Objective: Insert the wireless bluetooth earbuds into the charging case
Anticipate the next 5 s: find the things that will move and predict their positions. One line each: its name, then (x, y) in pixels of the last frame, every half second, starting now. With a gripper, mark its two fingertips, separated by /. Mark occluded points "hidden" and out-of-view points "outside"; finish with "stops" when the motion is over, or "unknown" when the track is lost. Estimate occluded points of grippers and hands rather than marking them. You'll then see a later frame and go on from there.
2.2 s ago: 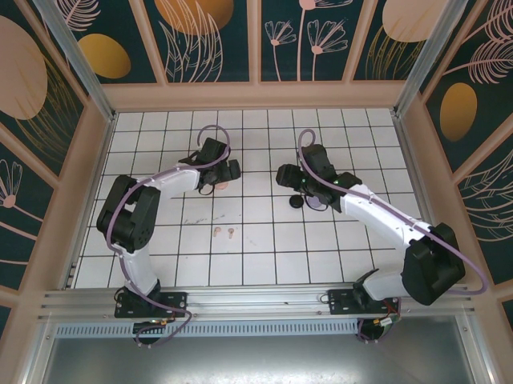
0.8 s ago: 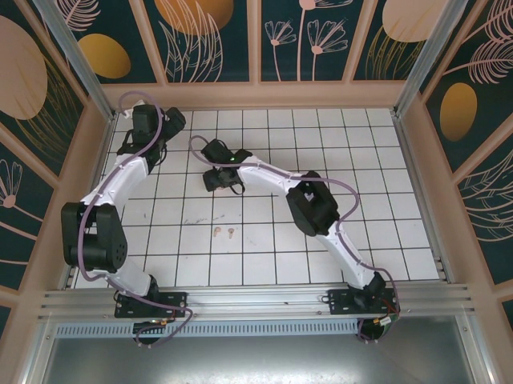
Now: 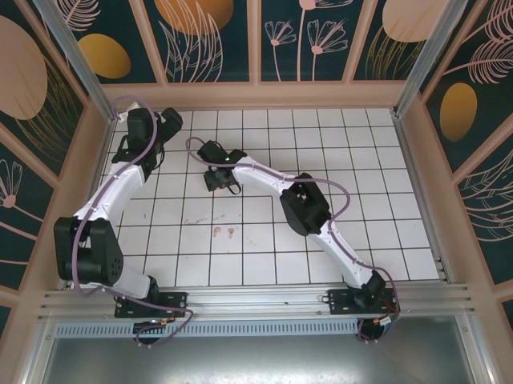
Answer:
pink charging case: (221, 183) hidden hidden hidden (262, 155) hidden hidden hidden hidden hidden hidden
robot's left gripper: (151, 134)/(171, 115) (152, 140)/(172, 121) (178, 156)/(194, 143) (218, 166)/(230, 161) (240, 173)/(249, 170) (250, 165)/(257, 163) (254, 160)/(259, 158) (255, 159)/(260, 158) (256, 156)/(260, 155) (256, 155)/(258, 154) (253, 158)/(255, 158)
robot's right gripper: (213, 183)/(228, 178) (216, 183)/(228, 180) (250, 173)/(262, 173) (265, 155)/(276, 161) (260, 149)/(269, 157) (258, 150)/(266, 158) (256, 150)/(265, 158) (256, 150)/(264, 158) (254, 148)/(263, 156) (255, 147)/(263, 155) (261, 129)/(275, 144)

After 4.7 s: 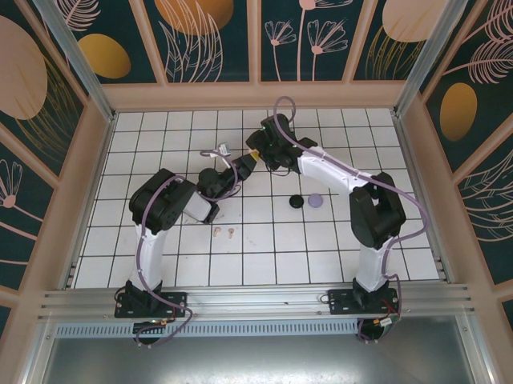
pink charging case: hidden hidden hidden (267, 172) (266, 172) (266, 171) (266, 169) (266, 168) (266, 166) (266, 164) (274, 157)
robot's left gripper: (255, 154)/(257, 153) (261, 160)/(262, 160) (267, 169)/(268, 171) (267, 174)/(268, 176) (264, 176)/(265, 177) (264, 174)/(265, 175) (264, 170)/(265, 172) (265, 171)/(265, 172) (264, 170)/(265, 172) (264, 167)/(265, 171) (259, 166)/(266, 172)
robot's right gripper: (253, 143)/(266, 156) (276, 131)/(292, 143) (284, 171)/(299, 172) (271, 177)/(284, 176) (278, 170)/(290, 170) (282, 172)/(291, 171) (274, 173)/(281, 173) (271, 169)/(277, 168) (271, 168)/(271, 168) (272, 167)/(272, 167) (277, 159)/(278, 159)

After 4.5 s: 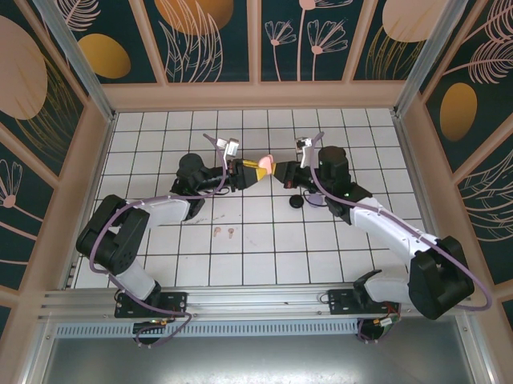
pink charging case: (266, 164) (274, 157) (281, 150) (282, 150) (282, 151) (279, 152) (272, 155) (265, 158) (259, 157) (254, 155) (224, 134)
robot's left gripper: (264, 167)/(265, 171) (259, 166)/(266, 172) (254, 169)/(265, 176) (247, 155)/(260, 165) (252, 139)/(264, 153) (259, 152)/(265, 163) (259, 159)/(264, 168) (260, 161)/(264, 169) (262, 165)/(263, 168) (254, 161)/(255, 163) (224, 132)/(228, 134)
robot's right gripper: (272, 167)/(272, 167) (278, 159)/(278, 159) (287, 152)/(288, 152) (292, 150)/(292, 150) (293, 153)/(293, 153) (281, 155)/(281, 155) (273, 160)/(274, 160) (270, 161)/(270, 161) (269, 161)/(270, 160) (269, 155)/(282, 149) (260, 178)/(274, 177)

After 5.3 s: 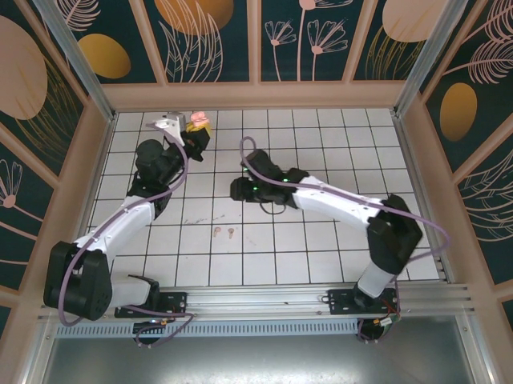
pink charging case: (200, 121) (171, 111) (164, 110) (164, 110) (164, 112) (164, 113) (165, 111) (166, 107) (172, 103) (187, 125) (218, 150)
robot's left gripper: (202, 123)/(206, 124) (175, 115)/(180, 114) (169, 114)/(173, 113) (169, 114)/(173, 113) (169, 115)/(173, 114) (169, 115)/(173, 115) (169, 115)/(173, 114) (170, 112)/(174, 112) (176, 104)/(179, 104) (189, 128)/(193, 129) (223, 155)/(226, 157)
robot's right gripper: (236, 191)/(250, 192) (208, 213)/(220, 215) (213, 219)/(223, 222) (215, 224)/(225, 227) (213, 226)/(223, 228) (214, 227)/(223, 229) (217, 228)/(222, 229) (218, 224)/(222, 225) (236, 201)/(240, 202) (262, 182)/(265, 182) (272, 163)/(275, 163)

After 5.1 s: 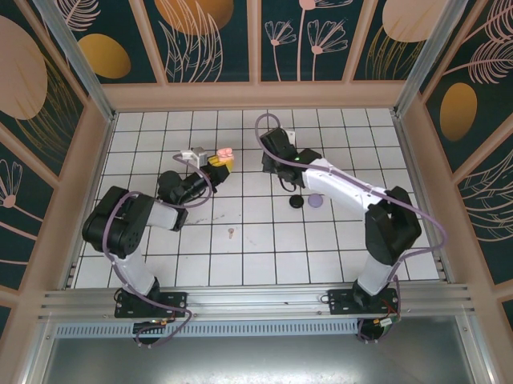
pink charging case: (225, 155) (239, 153) (252, 151) (253, 150) (253, 150) (252, 150) (252, 150) (254, 150) (255, 150) hidden hidden
robot's left gripper: (228, 158)/(230, 160) (243, 156)/(245, 160) (254, 154)/(256, 159) stops
robot's right gripper: (274, 159)/(277, 159) (272, 136)/(275, 137) (264, 132)/(267, 132) (256, 144)/(259, 143) (255, 144)/(258, 144) (254, 148)/(257, 147) (254, 148)/(257, 148) (256, 145)/(259, 145) (257, 145)/(259, 145) (256, 146)/(258, 146) (253, 148)/(256, 147)

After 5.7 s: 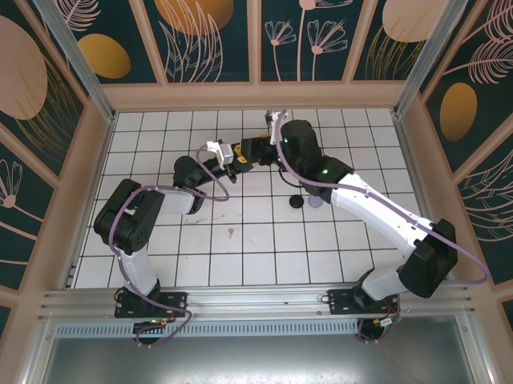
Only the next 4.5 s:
robot's right gripper: (244, 141)/(261, 138) (260, 128)/(277, 129) (248, 144)/(258, 144) (247, 147)/(257, 146) (246, 148)/(254, 146) (246, 146)/(250, 145) (247, 145)/(249, 145) (249, 142)/(251, 141) (255, 128)/(256, 128) (259, 137)/(260, 136)

